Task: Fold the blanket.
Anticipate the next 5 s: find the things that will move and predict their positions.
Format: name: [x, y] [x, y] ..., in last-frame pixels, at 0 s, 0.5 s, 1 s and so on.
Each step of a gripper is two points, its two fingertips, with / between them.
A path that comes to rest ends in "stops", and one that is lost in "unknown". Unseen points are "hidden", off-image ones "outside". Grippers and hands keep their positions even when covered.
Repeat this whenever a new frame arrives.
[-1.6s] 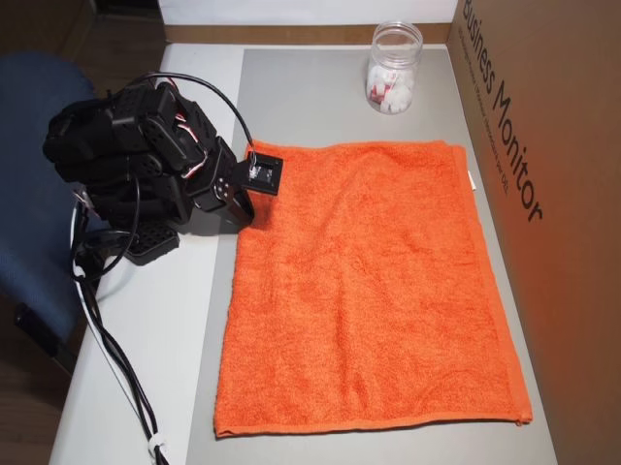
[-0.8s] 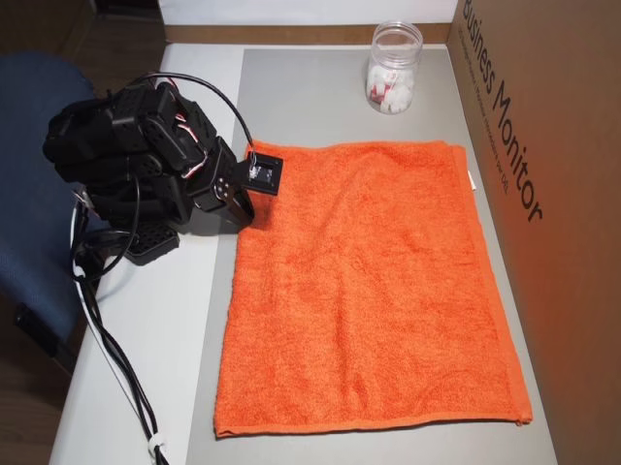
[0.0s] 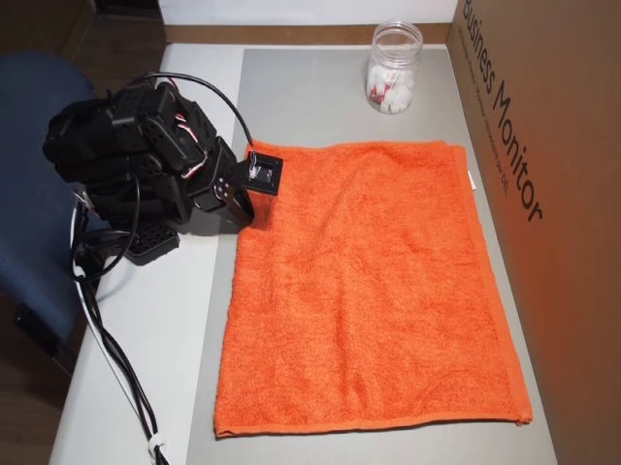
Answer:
black robot gripper: [247, 223]/[253, 217] [251, 211]/[256, 205] [254, 199]/[259, 193] [255, 190]/[260, 184] [233, 211]/[240, 206] [201, 249]/[209, 246] [177, 289]/[185, 287] [170, 317]/[179, 317] [160, 337]/[170, 338] [169, 357]/[188, 356] [178, 377]/[205, 374]

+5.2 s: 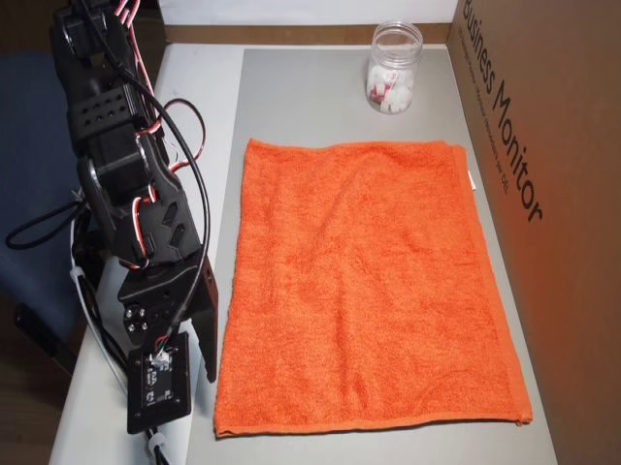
black robot gripper: [181, 385]/[213, 382] [191, 396]/[223, 390] [206, 400]/[239, 391] [212, 419]/[244, 410] [216, 429]/[246, 417] [218, 429]/[242, 419] [221, 429]/[237, 421] [223, 426]/[231, 420] [221, 414]/[230, 408] [218, 396]/[227, 390] [226, 357]/[235, 351]

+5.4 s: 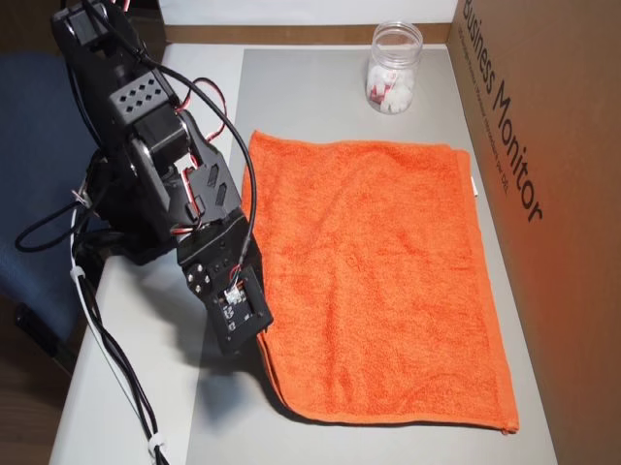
orange towel: [373, 284] [388, 281] [393, 271] [399, 262] [402, 251] [401, 238] [402, 231] [404, 232] [407, 233] [408, 236] [408, 238]
black robot gripper: [248, 325]/[257, 319] [304, 280]/[313, 275] [346, 233]/[353, 224] [388, 185]/[393, 173] [425, 142]/[428, 126] [442, 114]/[444, 99] [452, 101]/[452, 87] [451, 110]/[451, 97] [450, 119]/[449, 107] [447, 132]/[445, 121] [443, 146]/[441, 136]

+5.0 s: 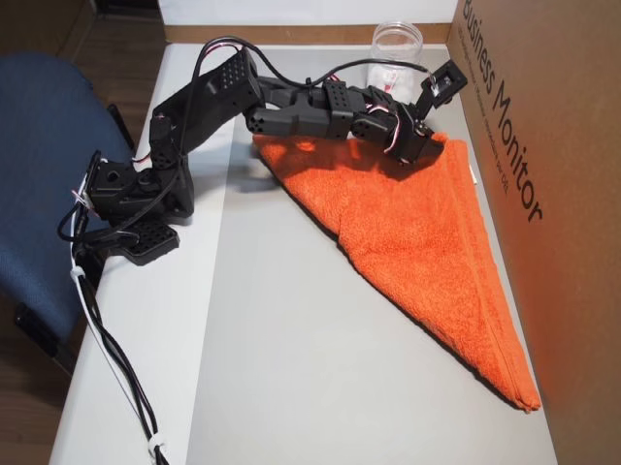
black robot gripper: [443, 146]/[441, 136] [440, 150]/[441, 136] [444, 135]/[444, 123] [448, 120]/[448, 111] [452, 106]/[451, 99] [428, 98]/[426, 88] [394, 105]/[385, 83] [345, 90]/[343, 78] [293, 97]/[310, 94] [275, 107]/[296, 99] [261, 126]/[284, 120]

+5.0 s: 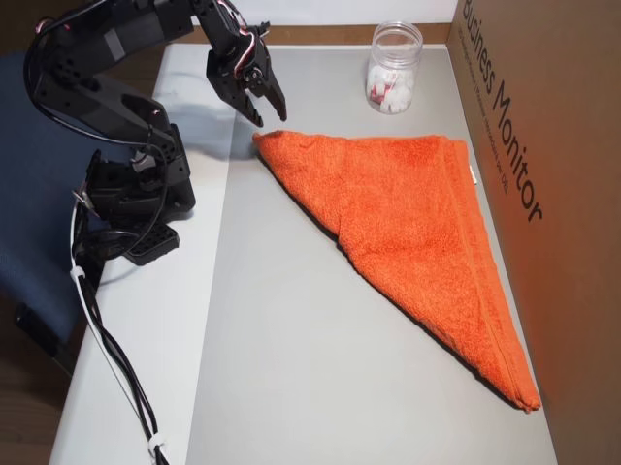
black robot gripper: [261, 126]/[284, 120] [253, 144]/[278, 139] [259, 155]/[282, 150] [263, 163]/[286, 159] [274, 164]/[296, 158] [277, 164]/[295, 159] [271, 159]/[297, 151] [255, 160]/[282, 154] [259, 160]/[279, 155] [262, 160]/[277, 156] [264, 151]/[274, 147]

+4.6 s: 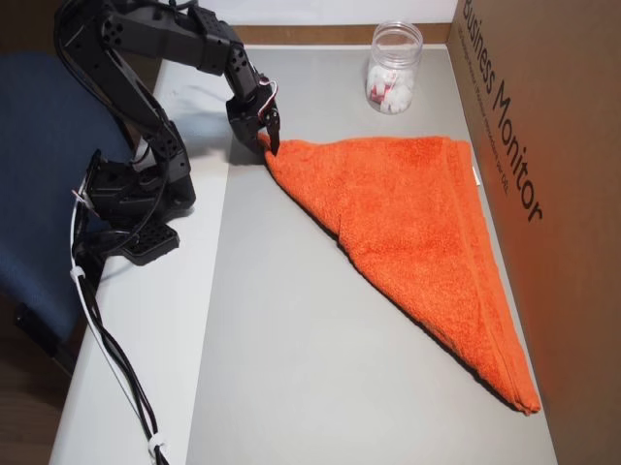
orange towel: [409, 239] [408, 238] [407, 237] [386, 224] [377, 216] [374, 211] [376, 207] [376, 202] [371, 197] [372, 200] [378, 214]
black robot gripper: [264, 158]/[275, 154] [264, 149]/[274, 145] [264, 139]/[273, 137] [255, 108]/[263, 103] [254, 83]/[260, 75] [261, 64]/[263, 55] [272, 51]/[272, 42] [282, 32]/[281, 24] [292, 19]/[291, 11] [316, 30]/[314, 22] [356, 61]/[355, 53]

